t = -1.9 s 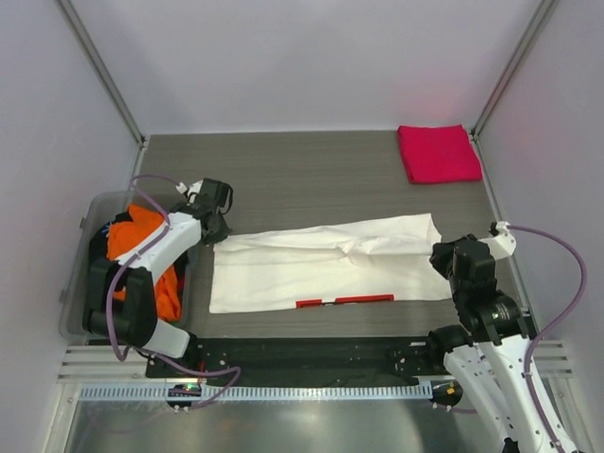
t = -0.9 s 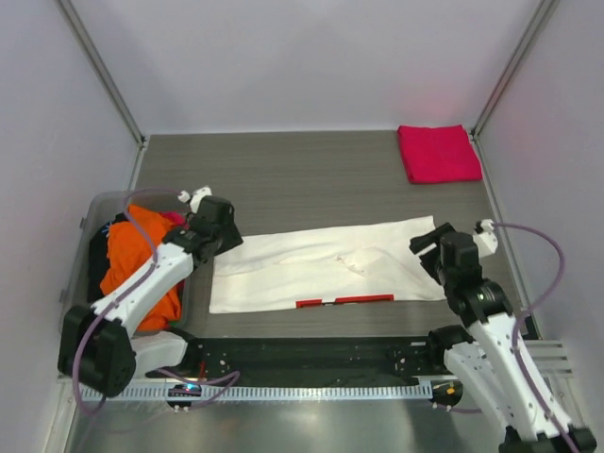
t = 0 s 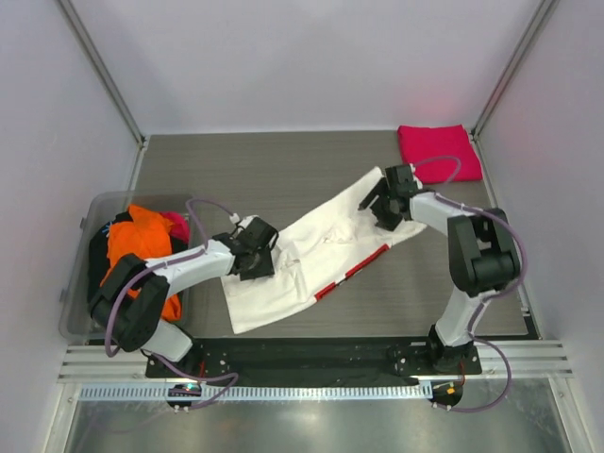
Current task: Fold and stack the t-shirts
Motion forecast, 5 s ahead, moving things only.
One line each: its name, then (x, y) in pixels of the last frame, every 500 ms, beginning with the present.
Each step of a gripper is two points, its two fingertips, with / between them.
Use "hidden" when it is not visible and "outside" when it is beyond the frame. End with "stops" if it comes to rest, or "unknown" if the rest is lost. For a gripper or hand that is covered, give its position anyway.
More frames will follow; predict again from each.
white t-shirt with red Coca-Cola print: (316, 252) (327, 240) (328, 236) (327, 235) (327, 235) (327, 235) (327, 235) (324, 220) (322, 202) stops
robot's left gripper: (257, 277)/(270, 274) (321, 306)/(335, 303) (318, 314)/(339, 314) (274, 284)/(299, 285) (267, 309)/(288, 310) (276, 322)/(296, 320) (292, 323)/(300, 322) (293, 298)/(293, 298) (282, 242)/(282, 242) (284, 217)/(284, 217) (282, 212)/(284, 211)
robot's right gripper: (360, 210)/(377, 225) (324, 160)/(338, 172) (316, 152)/(333, 166) (347, 144)/(371, 158) (372, 292)/(395, 302) (365, 315)/(380, 321) (367, 320)/(370, 321) (368, 297)/(368, 297) (368, 236)/(369, 236) (365, 215)/(366, 216) (357, 208)/(359, 208)

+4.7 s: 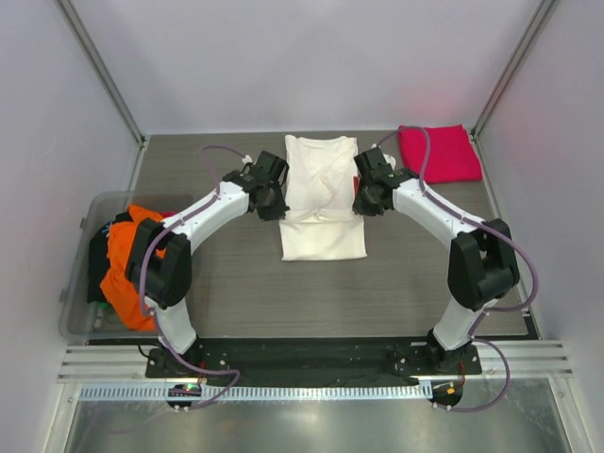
white t-shirt with red Coca-Cola print: (323, 199) (322, 198) (322, 197) (321, 192) (321, 185) (321, 185) (321, 185) (321, 185) (321, 186) (321, 186) (321, 199)
robot's left gripper: (282, 216)/(282, 216) (278, 197)/(289, 193) (258, 202)/(273, 197) (235, 245)/(251, 242) (247, 246)/(265, 240) (267, 240)/(283, 233) (275, 241)/(287, 235) (284, 237)/(288, 235) (289, 236)/(289, 236) (290, 236)/(290, 236) (286, 250)/(286, 250)
robot's right gripper: (360, 212)/(360, 212) (343, 191)/(367, 198) (307, 210)/(327, 213) (303, 207)/(320, 209) (333, 176)/(356, 181) (349, 232)/(369, 238) (349, 233)/(364, 238) (353, 234)/(360, 237) (353, 239)/(363, 243) (357, 240)/(360, 241) (361, 251)/(361, 251)

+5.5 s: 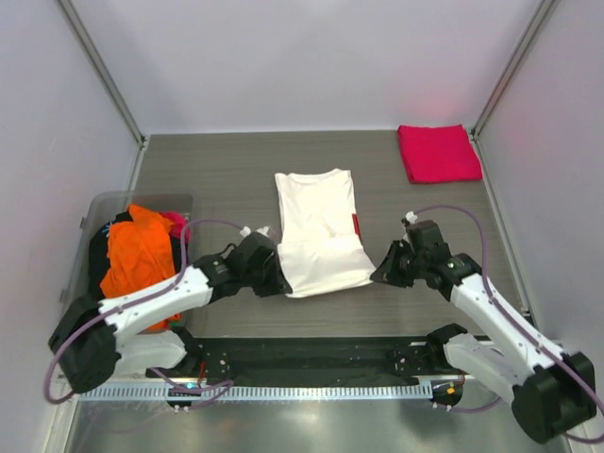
white t-shirt with red Coca-Cola print: (320, 235) (318, 244) (318, 235) (318, 225) (317, 215) (317, 218) (319, 223) (325, 239) (327, 243) (327, 243) (334, 238)
robot's left gripper: (290, 289)/(290, 289) (276, 275)/(276, 275) (270, 229)/(270, 229) (273, 207)/(273, 207) (268, 186)/(282, 176) (263, 194)/(283, 185) (285, 249)/(302, 244) (267, 283)/(288, 280) (264, 269)/(285, 267) (258, 274)/(279, 272) (259, 273)/(280, 271)
robot's right gripper: (373, 277)/(373, 277) (373, 267)/(373, 267) (368, 220)/(368, 220) (363, 200)/(363, 200) (346, 164)/(366, 171) (327, 198)/(347, 203) (342, 245)/(354, 249) (349, 255)/(374, 261) (354, 209)/(376, 213) (352, 211)/(359, 212) (356, 186)/(356, 186)

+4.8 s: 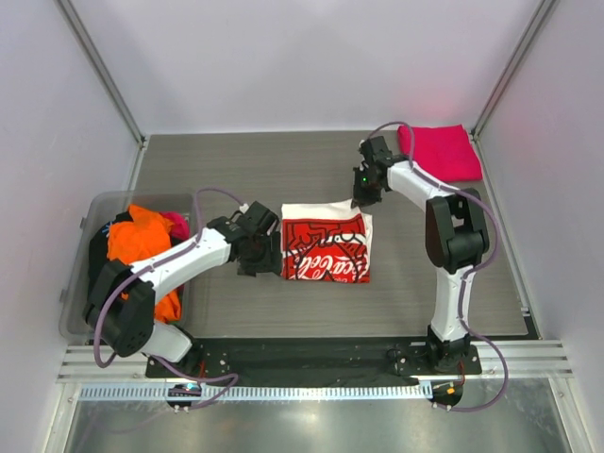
white t-shirt with red Coca-Cola print: (327, 243) (344, 232) (348, 230) (348, 230) (348, 230) (345, 222) (340, 217) (337, 222) (337, 222) (337, 222) (324, 232)
robot's left gripper: (257, 274)/(279, 273) (259, 272)/(280, 270) (261, 268)/(282, 266) (301, 195)/(316, 192) (319, 203)/(327, 200) (319, 200)/(319, 200) (307, 182)/(307, 182) (288, 181)/(304, 175) (286, 187)/(303, 180) (310, 213)/(323, 209) (291, 219)/(309, 216)
robot's right gripper: (353, 206)/(353, 206) (374, 185)/(375, 185) (381, 204)/(381, 204) (376, 202)/(376, 202) (374, 204)/(374, 204) (376, 203)/(376, 203) (375, 180)/(376, 180) (351, 167)/(377, 172) (348, 183)/(366, 187) (353, 212)/(355, 213) (327, 223)/(348, 229)

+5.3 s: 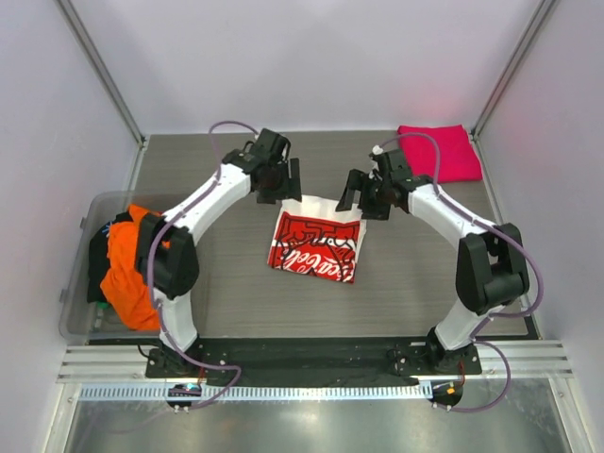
white t-shirt with red Coca-Cola print: (317, 238) (317, 238) (317, 238) (347, 226) (383, 214) (415, 176) (435, 146) (434, 140) (438, 151) stops
robot's left gripper: (278, 202)/(301, 199) (229, 234)/(255, 235) (212, 252)/(238, 251) (199, 252)/(226, 249) (196, 254)/(224, 251) stops
robot's right gripper: (338, 210)/(362, 217) (350, 219)/(375, 226) (351, 217)/(361, 220) (358, 219)/(359, 219) (404, 184)/(405, 184) (440, 137)/(441, 137) (452, 112)/(453, 112) (453, 104)/(454, 104) (458, 107)/(490, 111) (464, 75)/(495, 94) (337, 221)/(365, 230)

